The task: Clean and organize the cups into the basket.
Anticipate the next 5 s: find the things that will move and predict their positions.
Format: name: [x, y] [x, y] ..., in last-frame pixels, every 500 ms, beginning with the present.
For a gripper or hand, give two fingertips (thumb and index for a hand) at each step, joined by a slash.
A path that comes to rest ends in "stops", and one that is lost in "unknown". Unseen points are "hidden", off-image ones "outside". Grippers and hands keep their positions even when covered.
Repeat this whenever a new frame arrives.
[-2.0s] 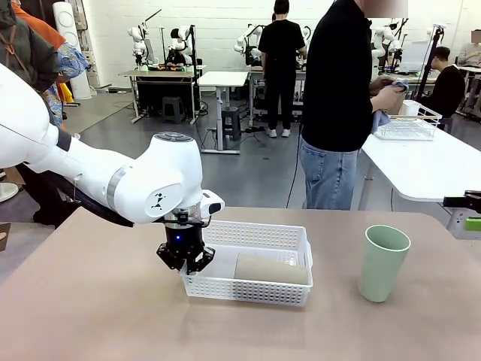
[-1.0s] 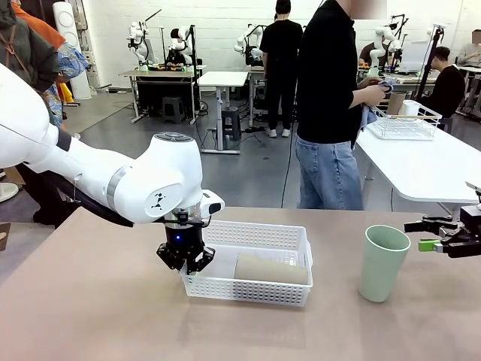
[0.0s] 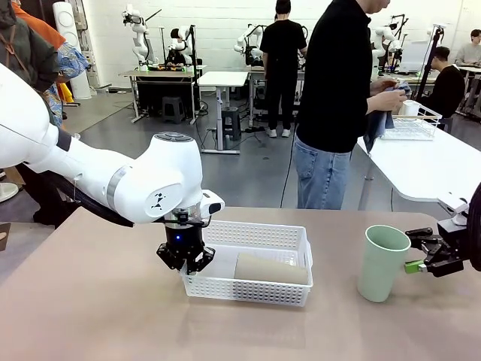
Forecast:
light green cup: [383, 263] [383, 263] [383, 263] [383, 263] [383, 263] [382, 264] [378, 264] [384, 246] [398, 202] [406, 176] [407, 173]
blue cloth: [382, 118] [382, 124] [392, 124] [395, 122] [396, 116] [404, 104] [400, 98] [400, 102] [403, 102] stops
hand on the left: [401, 90]/[407, 96] [402, 97]/[408, 105] [408, 89]/[414, 95] [413, 87]/[419, 91] [409, 88]/[414, 92] [406, 82]/[412, 90] [402, 80]/[412, 89] [400, 81]/[406, 90] [403, 79]/[408, 91] [406, 78]/[411, 93] [407, 79]/[410, 92]
hand on the right: [392, 79]/[398, 83] [397, 89]/[404, 94] [397, 89]/[404, 94] outside outside [391, 75]/[397, 76] [388, 78]/[394, 75] [388, 80]/[395, 77] [390, 80]/[398, 77] [395, 75]/[404, 69] [393, 80]/[401, 76]
robot's right gripper: [392, 248]/[405, 268] [388, 254]/[402, 274] [389, 254]/[403, 274] [387, 256]/[402, 280] [374, 262]/[391, 287] [362, 267]/[379, 293] [358, 281]/[362, 287] [357, 268]/[371, 289] [373, 217]/[383, 235] [382, 185]/[391, 205] [381, 187]/[391, 207]

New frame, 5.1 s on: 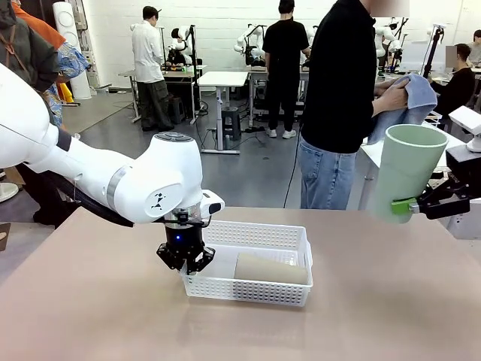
light green cup: [407, 173] [334, 166] [314, 223] [303, 221] [301, 222] [292, 225] [281, 228] [270, 230] [264, 230] [263, 228] [265, 234]
blue cloth: [405, 105] [405, 105] hidden [412, 120] [410, 119] hidden hidden hidden hidden hidden hidden
hand on the left: [407, 80]/[410, 92] [395, 84]/[401, 93] outside outside outside outside outside outside outside outside outside
robot's right gripper: [381, 187]/[391, 207] [340, 182]/[342, 205] [330, 231]/[334, 250] [316, 231]/[321, 247] [318, 229]/[322, 247] [306, 230]/[309, 250] [289, 232]/[291, 250] [279, 237]/[282, 253] [277, 232]/[281, 248] [275, 229]/[279, 246] [277, 237]/[280, 254]

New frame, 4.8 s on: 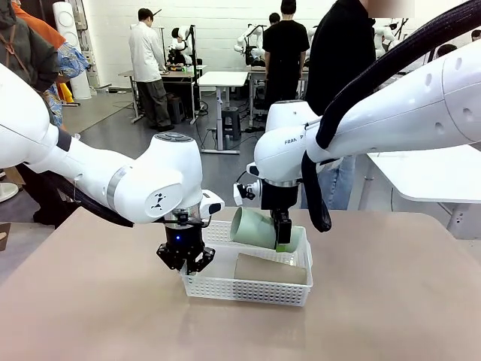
light green cup: [264, 231] [267, 239] [265, 244] [264, 249] stops
brown cup: hidden hidden hidden hidden hidden hidden hidden hidden [393, 102] [402, 133] [399, 188]
hand on the left: outside outside outside outside outside outside outside outside [413, 84]/[425, 90] [407, 126]/[422, 127] [393, 177]/[416, 174]
hand on the right: outside outside outside outside outside outside outside outside [390, 87]/[398, 90] [401, 89]/[408, 93] [410, 93]/[416, 97]
robot's right gripper: [275, 233]/[279, 249] [278, 239]/[282, 258] [277, 239]/[281, 258] [284, 211]/[287, 233] [324, 221]/[325, 246] [316, 212]/[318, 238] [316, 205]/[320, 230] [378, 209]/[400, 241] [439, 210]/[466, 243] [459, 216]/outside [456, 216]/[479, 245]

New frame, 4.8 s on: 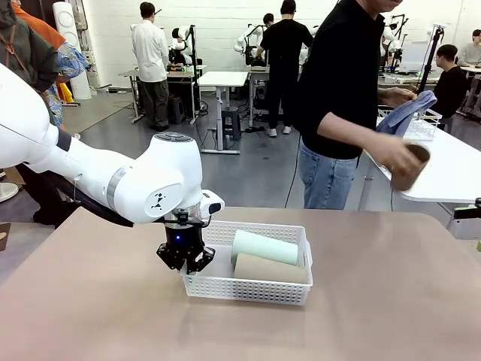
brown cup: [408, 168] [386, 218] [368, 258] stops
blue cloth: [404, 117] [399, 124] [394, 129] [386, 125] [378, 122] [372, 119] [381, 123] [394, 127] [397, 126] [398, 125] [437, 110]
hand on the left: [405, 167]/[422, 163] [374, 193]/[408, 191] [352, 206]/[396, 205] [363, 164]/[395, 166] [374, 121]/[393, 126] [386, 87]/[393, 94] [403, 83]/[409, 86] [424, 76]/[429, 79] [433, 76]/[439, 80] [441, 79]/[446, 83] [469, 75]/[474, 80]
hand on the right: [411, 92]/[417, 97] [409, 93]/[414, 98] [405, 92]/[410, 97] [395, 89]/[401, 92] [385, 85]/[391, 86] [378, 83]/[385, 83] [388, 83]/[395, 84] [400, 81]/[406, 83] [404, 80]/[410, 82] [406, 78]/[411, 82] [424, 67]/[429, 72]
robot's right gripper: [456, 216]/[479, 245] [456, 216]/[479, 245] [457, 216]/[479, 245] [457, 216]/[479, 245] [457, 216]/[479, 245] [418, 234]/[438, 261] [396, 253]/[414, 276] [396, 252]/[414, 276] [388, 256]/[406, 279] [381, 258]/[398, 280] [374, 260]/[390, 281]

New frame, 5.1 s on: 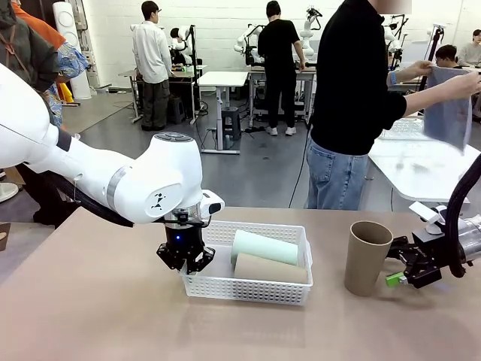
brown cup: [368, 258] [366, 258] [360, 258] [350, 261] [346, 262] [358, 230] [373, 188] [368, 186] [344, 176] [309, 184] [278, 200]
blue cloth: [446, 107] [430, 139] [420, 159] [421, 159] [423, 159] [424, 158] [426, 154] [426, 150] hidden hidden [438, 165]
hand on the left: [476, 74]/[479, 79] [445, 122]/[447, 131] [437, 152]/[439, 162] [447, 154]/[451, 163] [446, 155]/[450, 164] [440, 154]/[446, 162] [429, 151]/[436, 158] [425, 153]/[432, 160] outside outside [444, 160]/[450, 167]
hand on the right: [429, 64]/[434, 69] [406, 100]/[411, 106] [392, 122]/[397, 128] outside outside outside [409, 137]/[416, 141] [412, 138]/[423, 139] outside outside outside
robot's right gripper: [372, 260]/[387, 281] [363, 260]/[378, 281] [346, 259]/[362, 281] [337, 268]/[351, 285] [339, 269]/[356, 290] [343, 232]/[364, 255] [360, 192]/[378, 215] [357, 193]/[376, 217] [348, 189]/[365, 212] [303, 183]/[309, 199] [279, 204]/[281, 218]

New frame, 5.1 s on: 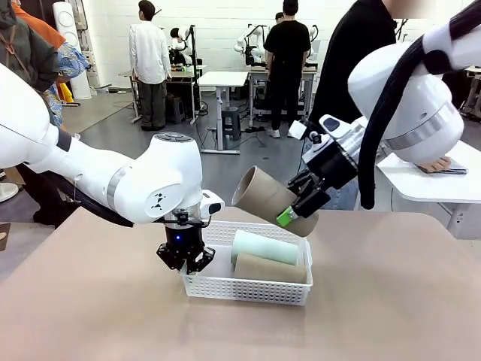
brown cup: [274, 202] [274, 221] [272, 231] [268, 236] [268, 240] [270, 242] stops
hand on the left: [444, 159]/[449, 165] [386, 185]/[391, 187] [360, 191]/[366, 193] [354, 189]/[360, 190] [351, 191]/[358, 193] [358, 194]/[365, 196] [364, 199]/[371, 202] [361, 200]/[369, 203] [358, 200]/[367, 205] [356, 199]/[365, 204] [355, 199]/[363, 204]
robot's right gripper: [277, 206]/[279, 221] [277, 224]/[279, 238] [273, 234]/[276, 249] [270, 237]/[272, 251] [270, 241]/[272, 255] [272, 237]/[275, 253] [298, 200]/[312, 218] [418, 189]/[458, 216] [436, 199]/[456, 223] [440, 198]/[465, 223] [440, 199]/[466, 223]

